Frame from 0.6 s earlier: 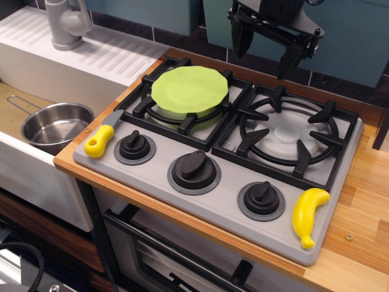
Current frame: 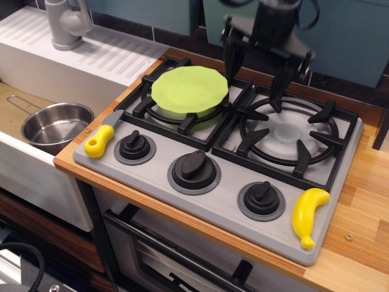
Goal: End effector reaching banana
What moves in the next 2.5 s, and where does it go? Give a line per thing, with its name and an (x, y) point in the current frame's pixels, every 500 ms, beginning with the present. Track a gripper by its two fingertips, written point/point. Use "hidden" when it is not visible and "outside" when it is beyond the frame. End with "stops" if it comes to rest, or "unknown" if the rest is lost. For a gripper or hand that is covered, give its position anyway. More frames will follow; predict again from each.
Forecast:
black robot gripper: (230, 82)/(273, 103) (256, 124)/(307, 151) (261, 157)/(313, 186) (264, 184)/(318, 214) (273, 198)/(328, 226) (280, 209)/(336, 236)

